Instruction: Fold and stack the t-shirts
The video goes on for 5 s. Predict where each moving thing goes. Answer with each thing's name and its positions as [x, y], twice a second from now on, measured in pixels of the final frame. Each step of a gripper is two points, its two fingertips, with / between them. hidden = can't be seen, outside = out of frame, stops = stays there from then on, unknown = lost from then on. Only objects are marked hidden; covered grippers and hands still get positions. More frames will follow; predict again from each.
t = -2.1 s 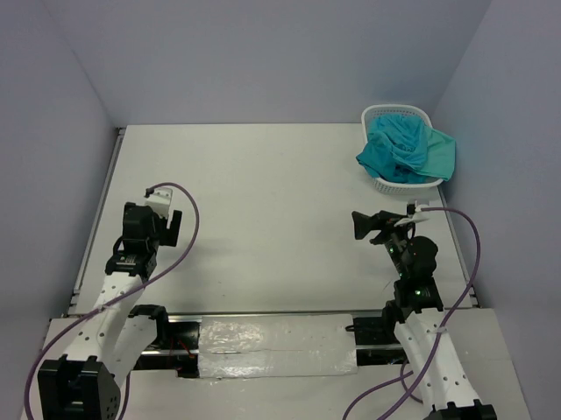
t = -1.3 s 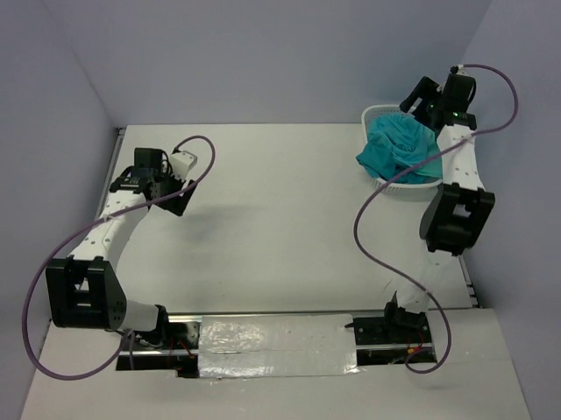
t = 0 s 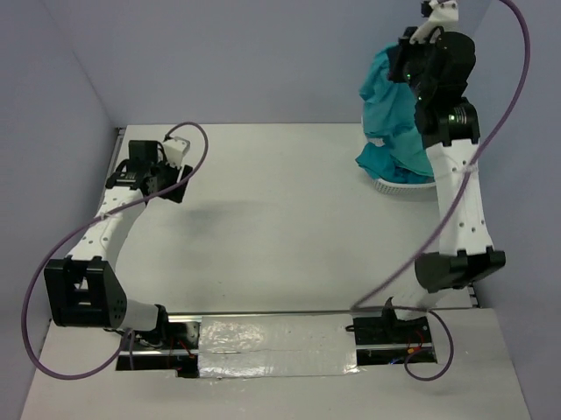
turquoise t-shirt: [394, 109] [278, 166] [246, 216] [237, 244] [237, 244] [239, 244] [239, 249] [236, 260] [236, 262] [237, 262] [242, 252]
robot's left gripper: [161, 184]/[183, 193] [117, 144]/[144, 146] [157, 171]/[177, 183] [118, 206]/[141, 208] [110, 213]/[134, 212] [110, 209]/[132, 208] [94, 182]/[115, 180] [125, 151]/[147, 155] [177, 204]/[190, 219] [218, 275]/[216, 303] [220, 277]/[220, 277]
robot's right gripper: [391, 50]/[391, 50] [304, 63]/[304, 63] [280, 162]/[304, 161] [179, 255]/[189, 225] [183, 294]/[190, 267] [197, 271]/[198, 268] [161, 213]/[161, 213] [277, 128]/[296, 121] [265, 201]/[279, 190] [264, 246]/[283, 238] [283, 244]/[283, 244]

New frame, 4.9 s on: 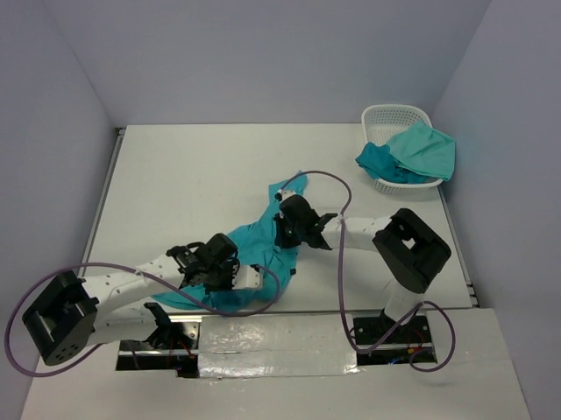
turquoise t-shirt: [243, 258] [240, 229] [246, 211] [244, 205] [240, 204] [236, 209] [232, 214] [237, 206] [243, 208] [249, 210] [256, 168]
robot's left gripper: [225, 284]/[225, 284] [209, 215]/[209, 215] [210, 174]/[213, 175] [167, 173]/[183, 172] [168, 209]/[187, 223] [186, 214]/[186, 214] [148, 154]/[148, 154] [174, 179]/[184, 181] [233, 169]/[243, 182] [237, 186]/[246, 196] [224, 157]/[224, 157]
robot's right gripper: [277, 242]/[277, 242] [296, 220]/[296, 220] [294, 176]/[294, 176] [290, 176]/[307, 180] [280, 218]/[299, 219] [285, 223]/[285, 223] [308, 201]/[308, 201] [293, 205]/[293, 205] [295, 227]/[295, 227] [298, 230]/[298, 230] [329, 191]/[329, 191]

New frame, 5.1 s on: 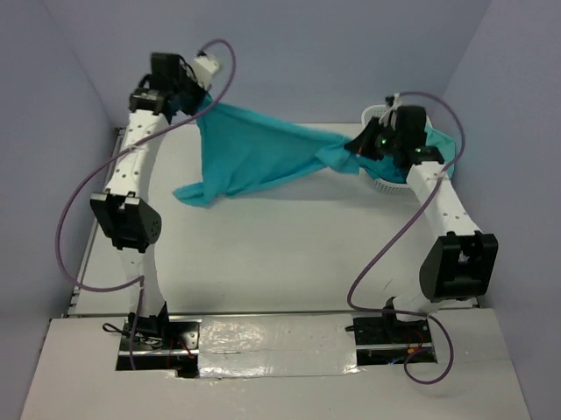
turquoise t-shirt: [258, 151] [266, 164] [267, 226] [267, 226] [271, 228] [294, 241] [293, 240] [281, 229] [254, 187] [249, 179] [246, 179]
robot's left gripper: [202, 104]/[202, 104] [190, 135]/[190, 135] [172, 244]/[175, 266] [179, 209]/[191, 224] [243, 235]/[244, 255] [285, 163]/[289, 185] [231, 184]/[247, 197] [226, 202]/[226, 202] [196, 196]/[196, 196] [187, 183]/[187, 183] [179, 171]/[181, 174]
robot's right gripper: [346, 148]/[346, 148] [344, 175]/[344, 175] [325, 259]/[341, 263] [314, 230]/[327, 233] [260, 157]/[271, 160] [313, 127]/[330, 132] [344, 240]/[361, 249] [331, 217]/[331, 217] [309, 143]/[328, 145] [279, 197]/[295, 190] [294, 203]/[294, 203]

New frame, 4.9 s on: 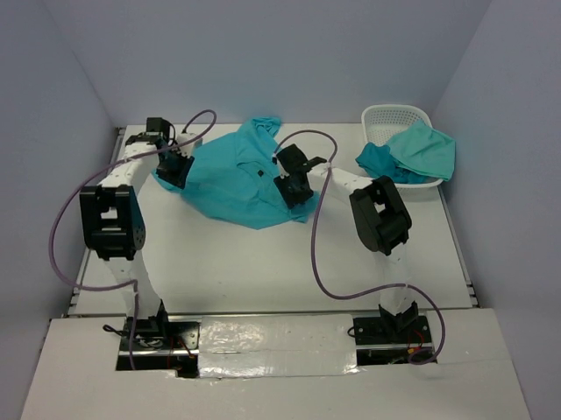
turquoise t-shirt: [246, 179] [258, 180] [273, 188] [251, 201] [223, 213] [228, 233] [231, 242] [235, 226] [245, 193] [254, 161] [245, 214]
robot's left gripper: [179, 184]/[184, 187] [213, 218]/[214, 221] [234, 209]/[236, 215] [148, 148]/[154, 150] [168, 135]/[175, 139] [200, 211]/[206, 219] [211, 250]/[216, 272] [204, 250]/[204, 250] [200, 213]/[200, 213] [200, 154]/[200, 154] [191, 197]/[195, 207]
robot's right gripper: [290, 207]/[299, 202] [298, 191]/[298, 191] [310, 150]/[310, 150] [242, 123]/[242, 123] [292, 176]/[301, 190] [288, 163]/[302, 166] [270, 195]/[286, 194] [296, 207]/[296, 207] [324, 192]/[324, 192] [326, 142]/[326, 142] [302, 227]/[302, 227]

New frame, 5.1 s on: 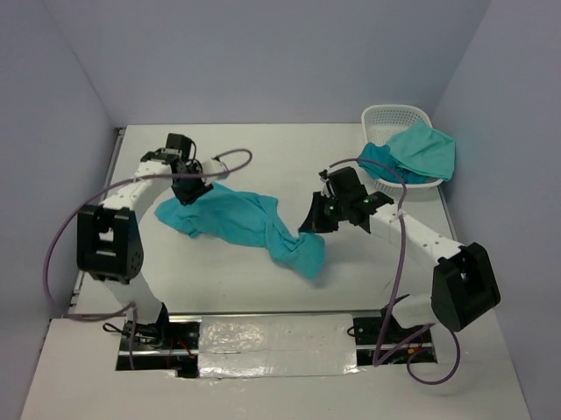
turquoise t-shirt: [243, 224] [242, 221] [244, 223] [244, 223] [245, 225] [233, 199] [254, 211] [261, 214] [260, 154] [285, 142] [303, 196]
robot's left gripper: [188, 192]/[193, 202] [191, 193]/[198, 205] [201, 198]/[208, 209] [199, 206]/[206, 216] [196, 206]/[204, 216] [197, 176]/[205, 187] [211, 215]/[217, 230] [210, 225]/[210, 225] [211, 114]/[211, 114] [214, 126]/[214, 126] [228, 185]/[228, 185]
robot's right gripper: [301, 230]/[301, 230] [297, 210]/[302, 212] [331, 204]/[331, 204] [314, 215]/[326, 217] [318, 233]/[318, 233] [315, 129]/[315, 129] [321, 157]/[321, 157] [333, 167]/[333, 167] [360, 126]/[360, 126] [391, 112]/[391, 112] [405, 94]/[405, 94]

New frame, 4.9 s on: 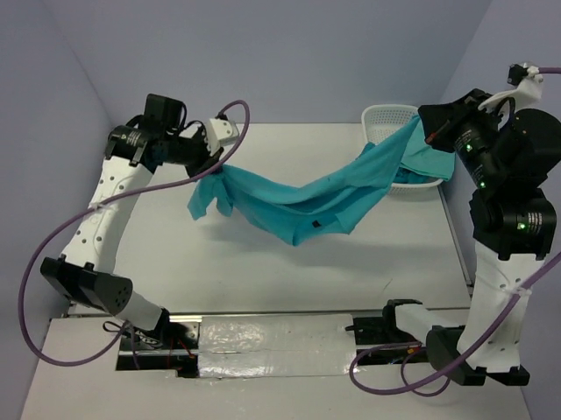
turquoise t-shirt: [310, 193] [284, 203] [283, 203] [283, 203] [282, 204] [281, 204] [280, 206] [280, 212] [280, 215] [279, 215] [296, 208]
robot's left gripper: [222, 169]/[222, 169] [213, 169]/[224, 177] [206, 176]/[212, 184] [172, 203]/[186, 209] [175, 200]/[188, 207] [176, 201]/[188, 207] [186, 204]/[199, 212] [221, 211]/[231, 225] [228, 220]/[236, 235] [227, 218]/[235, 233] [235, 221]/[242, 238]
robot's right gripper: [420, 104]/[420, 104] [312, 104]/[334, 115] [281, 173]/[305, 172] [224, 229]/[238, 225] [238, 230]/[252, 225] [235, 227]/[249, 220] [255, 223]/[255, 223] [278, 244]/[278, 244] [270, 241]/[282, 239] [277, 234]/[277, 234] [343, 214]/[343, 214]

